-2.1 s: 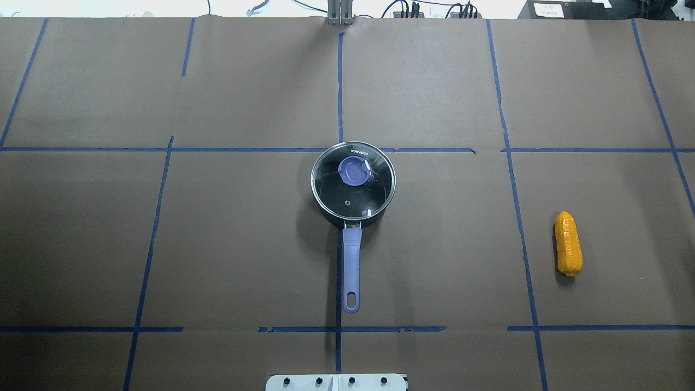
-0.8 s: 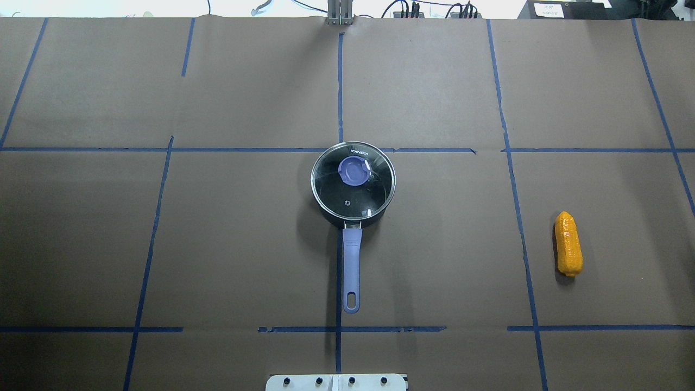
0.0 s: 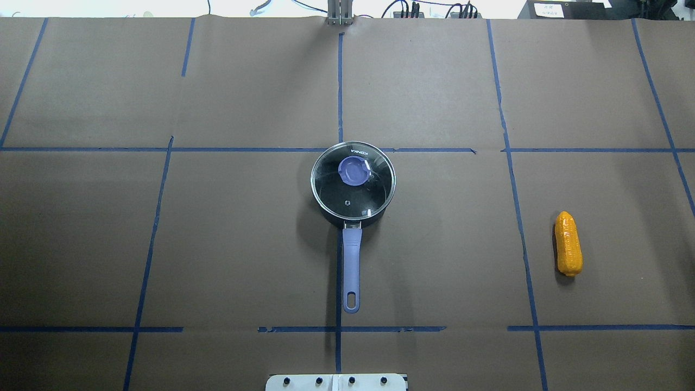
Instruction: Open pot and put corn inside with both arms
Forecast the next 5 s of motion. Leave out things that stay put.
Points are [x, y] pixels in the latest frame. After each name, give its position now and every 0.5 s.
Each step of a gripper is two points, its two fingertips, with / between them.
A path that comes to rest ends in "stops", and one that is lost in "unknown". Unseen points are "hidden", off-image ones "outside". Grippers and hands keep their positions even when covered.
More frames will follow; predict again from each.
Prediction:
glass lid with blue knob: [353, 180] [353, 180] [353, 180] [353, 180] [353, 180] [353, 180] [353, 180] [353, 180] [353, 180] [352, 179] [335, 178]
robot's left gripper: outside [42, 154]/[97, 150] [182, 160]/[236, 155] [270, 151]/[322, 144] [309, 161]/[357, 154] [329, 165]/[374, 157] [331, 172]/[375, 164] [332, 176]/[375, 168] [333, 177]/[373, 170] [340, 173]/[370, 168] [308, 164]/[339, 158]

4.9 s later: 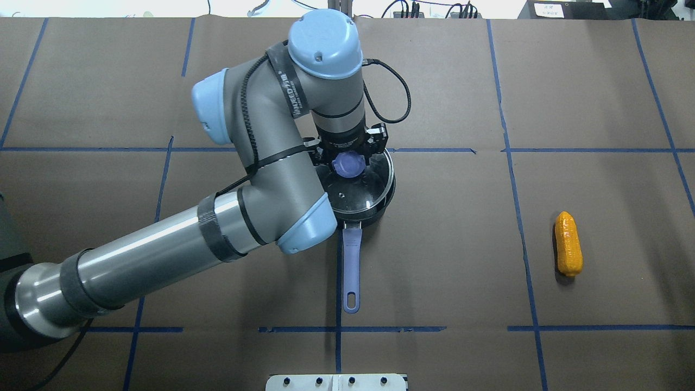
glass lid with blue knob: [350, 176] [300, 183] [250, 191] [233, 196] [225, 201] stops
robot's left gripper: [323, 165]/[354, 159] [261, 167]/[292, 162] [225, 183]/[255, 180] [213, 193]/[241, 190] [206, 197]/[234, 194] [196, 197]/[231, 196] [183, 189]/[224, 185] [174, 179]/[218, 173] [169, 173]/[215, 165] [165, 173]/[212, 166] [157, 167]/[205, 161]
robot's right gripper: outside outside [650, 144]/[692, 150] [598, 158]/[640, 164] [584, 167]/[626, 172] [582, 169]/[624, 175] [577, 180]/[619, 185] [556, 210]/[597, 214] [548, 239]/[588, 241] [551, 244]/[580, 245] [553, 242]/[569, 243]

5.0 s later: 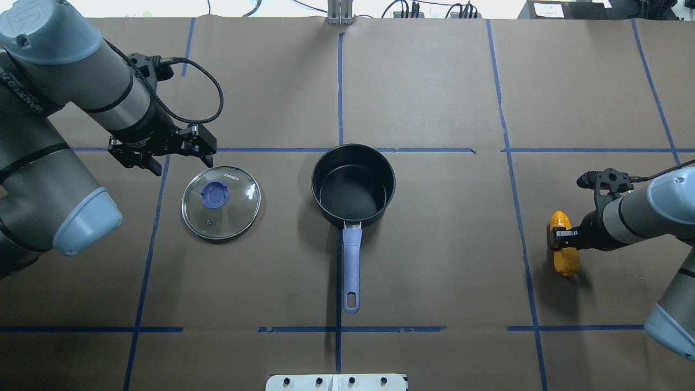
yellow corn cob: [564, 243] [542, 221] [491, 205] [436, 189] [381, 174] [360, 176] [345, 191] [352, 192] stops
robot's left gripper: [158, 167]/[205, 161] [112, 154]/[161, 155] [44, 152]/[92, 160] outside/[38, 169] outside outside outside outside outside outside outside
robot's right gripper: [553, 242]/[569, 243] [535, 223]/[551, 224] [468, 182]/[485, 183] [391, 158]/[409, 162] [366, 167]/[383, 171] [352, 170]/[370, 174] [339, 164]/[379, 172] [393, 142]/[436, 149] [514, 122]/[556, 120] [631, 122]/[670, 115] outside

